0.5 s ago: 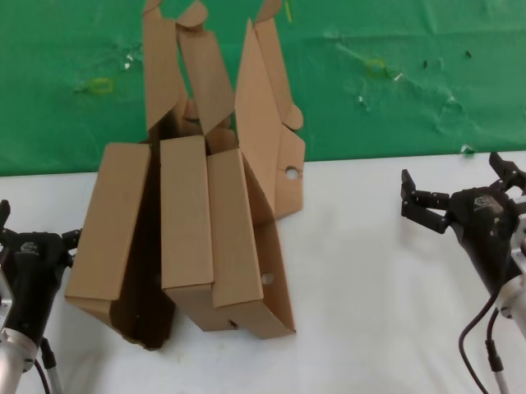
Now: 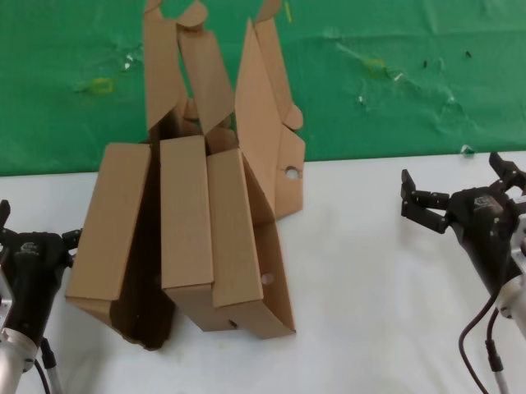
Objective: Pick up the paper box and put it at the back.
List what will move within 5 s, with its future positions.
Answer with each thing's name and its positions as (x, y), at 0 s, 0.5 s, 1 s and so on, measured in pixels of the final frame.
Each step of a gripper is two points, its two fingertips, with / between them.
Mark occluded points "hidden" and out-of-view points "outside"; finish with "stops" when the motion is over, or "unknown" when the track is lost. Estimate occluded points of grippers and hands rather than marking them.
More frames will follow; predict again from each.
robot's left gripper: (9, 207)/(104, 204) (9, 207)/(104, 204) (9, 207)/(104, 204) (9, 207)/(104, 204) (13, 205)/(101, 202) (25, 200)/(93, 198) (42, 195)/(80, 194) (56, 193)/(67, 193) stops
robot's right gripper: (413, 173)/(501, 156) (413, 173)/(501, 156) (413, 173)/(501, 156) (416, 166)/(506, 149) (414, 137)/(510, 102) (388, 222)/(471, 157) (321, 317)/(375, 229) (294, 340)/(336, 252) (286, 335)/(318, 265) (280, 318)/(295, 284) (268, 315)/(273, 301)

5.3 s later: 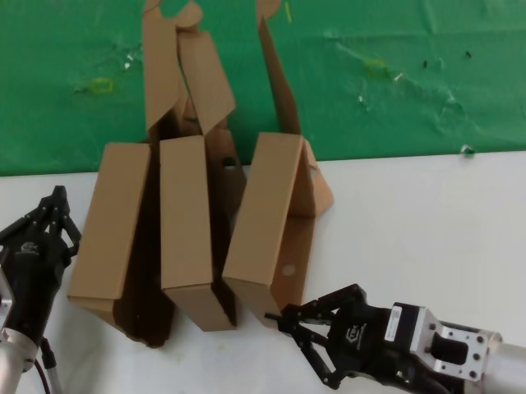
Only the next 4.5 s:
brown cardboard box with open lid: (279, 197) (319, 160) (389, 109) (375, 94) (360, 79) (344, 73) (332, 79) stops
robot's right gripper: (273, 309)/(277, 301) (303, 277)/(306, 270) (381, 209)/(384, 203) (423, 163)/(424, 156) (382, 153)/(382, 148) (357, 143)/(356, 138) (350, 146)/(350, 132) (330, 116)/(337, 79) (338, 87)/(366, 15) (294, 122)/(336, 34)

